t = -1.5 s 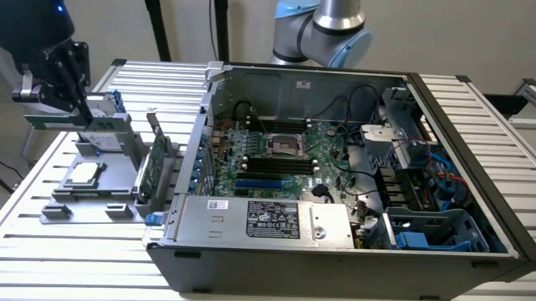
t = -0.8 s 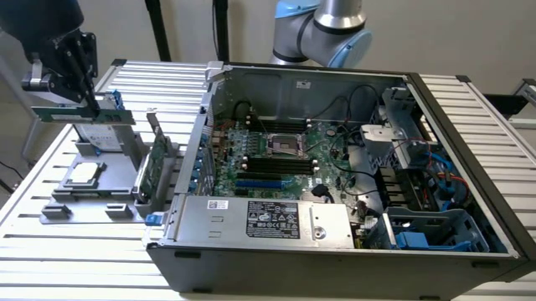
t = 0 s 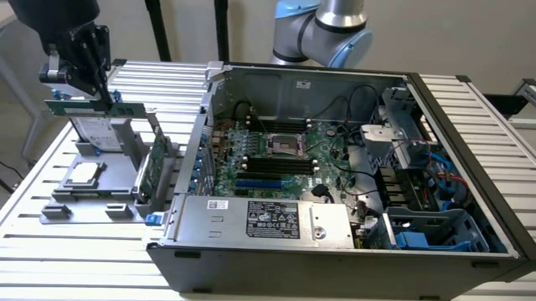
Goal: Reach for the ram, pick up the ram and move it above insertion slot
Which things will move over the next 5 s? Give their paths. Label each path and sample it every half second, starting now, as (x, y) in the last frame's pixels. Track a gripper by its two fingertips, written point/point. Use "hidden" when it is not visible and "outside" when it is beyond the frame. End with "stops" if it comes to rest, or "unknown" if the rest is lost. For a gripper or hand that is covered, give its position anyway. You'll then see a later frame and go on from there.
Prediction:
green RAM stick: (96, 110) (105, 107) (113, 104) (122, 101) (131, 98) (141, 96) (151, 94) (163, 93) (175, 92) (188, 91) (202, 90)
gripper: (117, 107)/(116, 109) (126, 104)/(125, 105) (134, 100)/(134, 102) (143, 98)/(142, 99) (152, 96)/(152, 97) (162, 94)/(162, 95) (173, 92)/(173, 94) (185, 91)/(185, 93) (197, 90)/(197, 92) (210, 89)/(210, 91) (223, 89)/(223, 90)

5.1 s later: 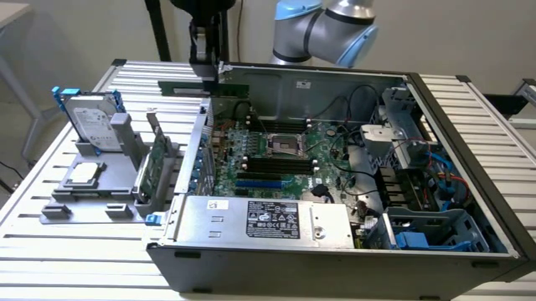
green RAM stick: (204, 89) (218, 89) (233, 89) (248, 89) (263, 89) (275, 90) (283, 90) (285, 91) stops
gripper: (225, 89)/(225, 90) (239, 88)/(240, 90) (254, 88)/(254, 89) (268, 88)/(269, 89) (282, 89)/(283, 90) (295, 90)/(296, 92) (301, 90)/(302, 92) (302, 91)/(303, 92) stops

